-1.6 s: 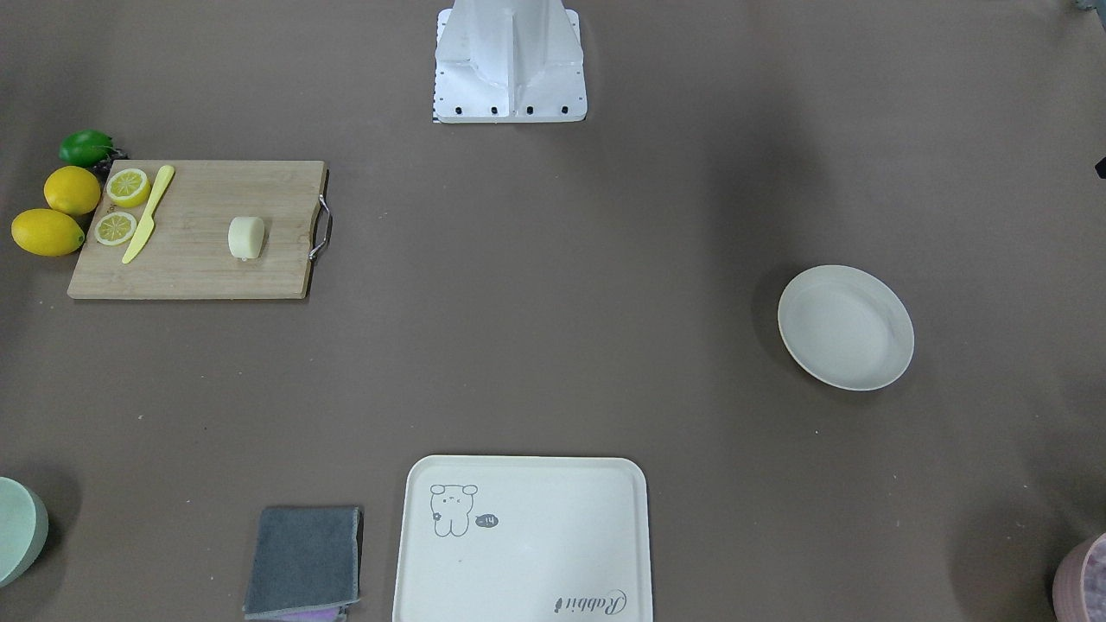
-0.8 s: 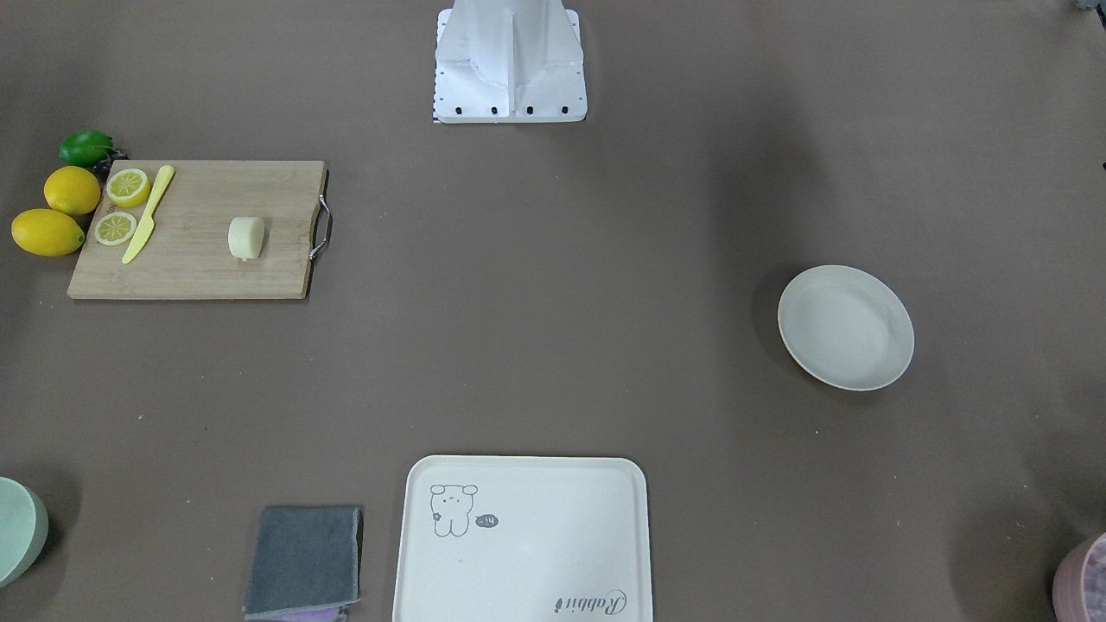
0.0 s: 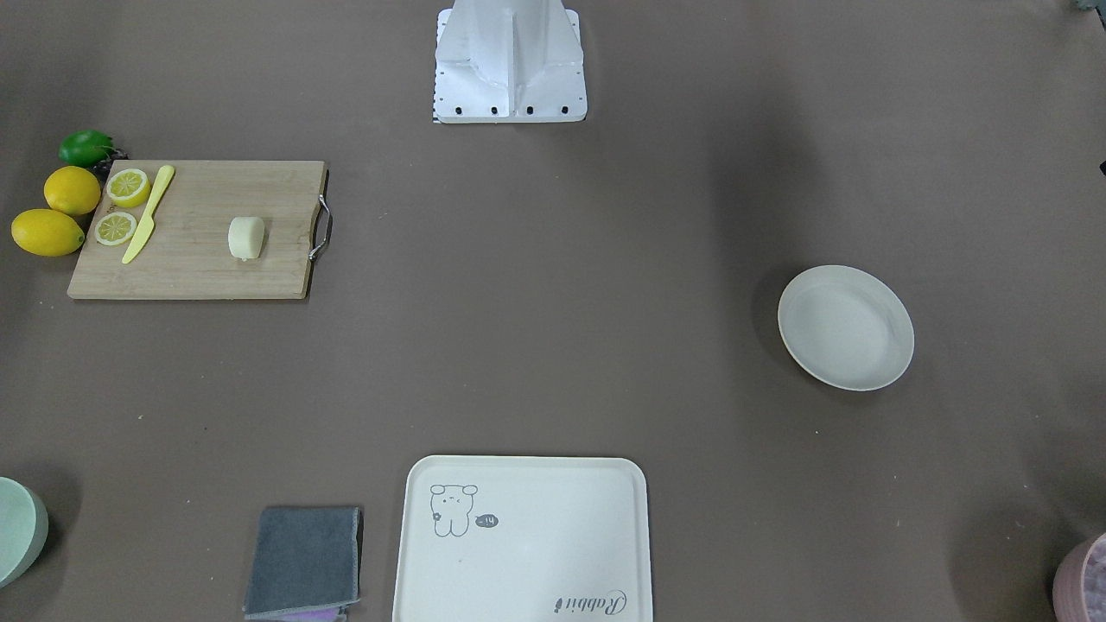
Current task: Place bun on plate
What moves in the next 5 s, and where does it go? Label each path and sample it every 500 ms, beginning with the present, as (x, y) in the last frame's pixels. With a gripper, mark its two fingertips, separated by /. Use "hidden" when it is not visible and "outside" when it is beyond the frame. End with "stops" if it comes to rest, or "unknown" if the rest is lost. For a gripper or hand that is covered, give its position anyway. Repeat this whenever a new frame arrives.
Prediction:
round white plate: (845, 327) (845, 327) (845, 327) (844, 327) (843, 327) (833, 325) (718, 300) (603, 276) (544, 262) (520, 255) (496, 248)
robot's left gripper: outside outside/(1074, 185) (1063, 234)/(1000, 219) (997, 312)/(937, 298) (940, 333)/(886, 318) (905, 329)/(889, 325) (868, 320)/(865, 319) (701, 283)/(699, 283) (569, 243)/(566, 243) (554, 236)/(551, 236) (559, 243)/(557, 242)
robot's right gripper: outside outside outside outside outside outside outside outside (126, 188)/(57, 201) (218, 222)/(152, 231) (255, 240)/(191, 247)

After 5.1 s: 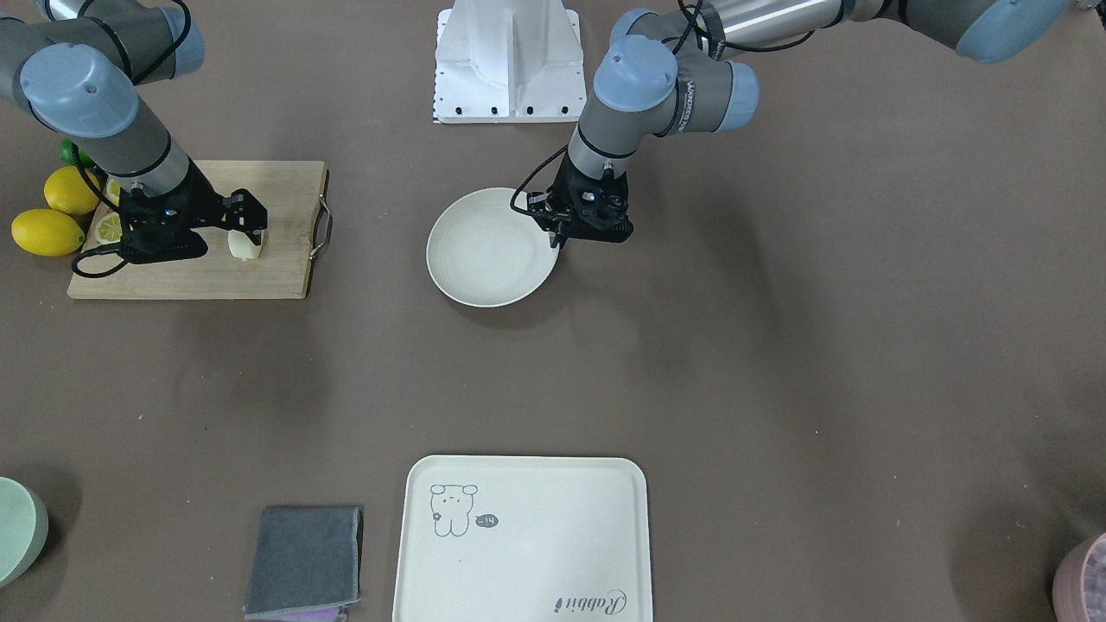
small white bun: (245, 237) (245, 237) (245, 237) (284, 242) (357, 252) (416, 258) (450, 255) (484, 252) (498, 252) stops
robot's left gripper: (560, 243)/(557, 243) (565, 247)/(562, 247) (585, 247)/(547, 244) (593, 245)/(540, 240) (647, 232)/(595, 229) (758, 242)/(704, 239) (805, 244)/(748, 240) (804, 238)/(747, 234) (803, 238)/(745, 234) (814, 238)/(755, 234) (932, 240)/(870, 228)
robot's right gripper: (257, 241)/(193, 247) (269, 238)/(208, 243) (267, 238)/(223, 242) (259, 238)/(248, 239) (329, 247)/(314, 250) (444, 258)/(429, 262) (500, 256)/(483, 259) (509, 249)/(486, 254) (511, 251)/(480, 257) (500, 252)/(446, 261) (290, 270)/(218, 283)

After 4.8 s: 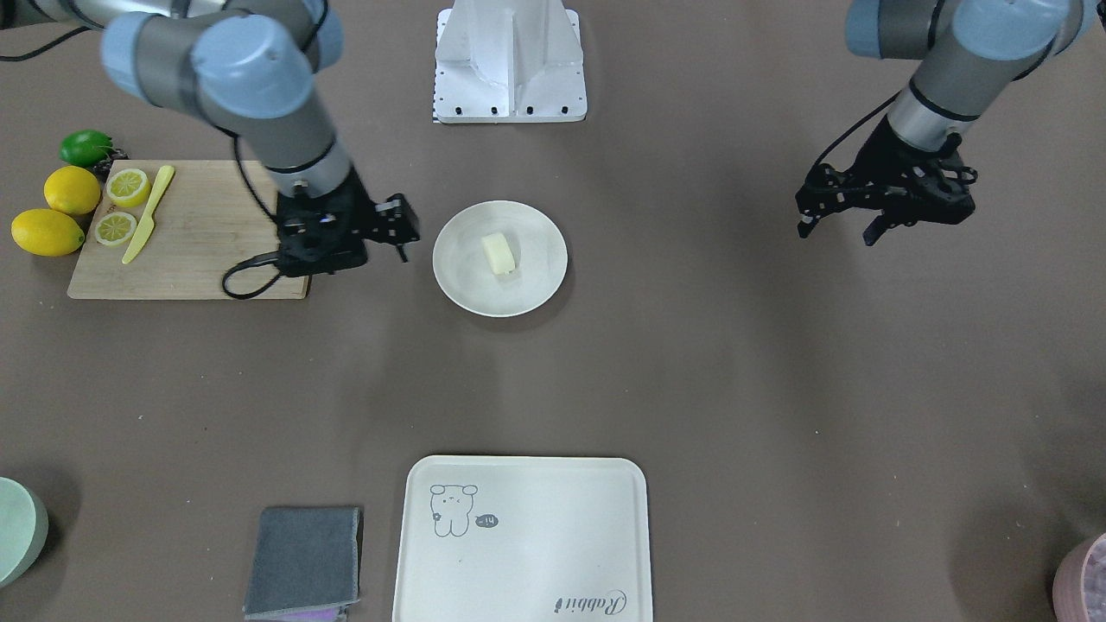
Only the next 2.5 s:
robot's left gripper: (866, 241)/(805, 234) (1053, 244)/(987, 227) outside/(1082, 203) outside outside outside
robot's right gripper: (403, 259)/(336, 270) (113, 277)/(33, 295) outside outside stops

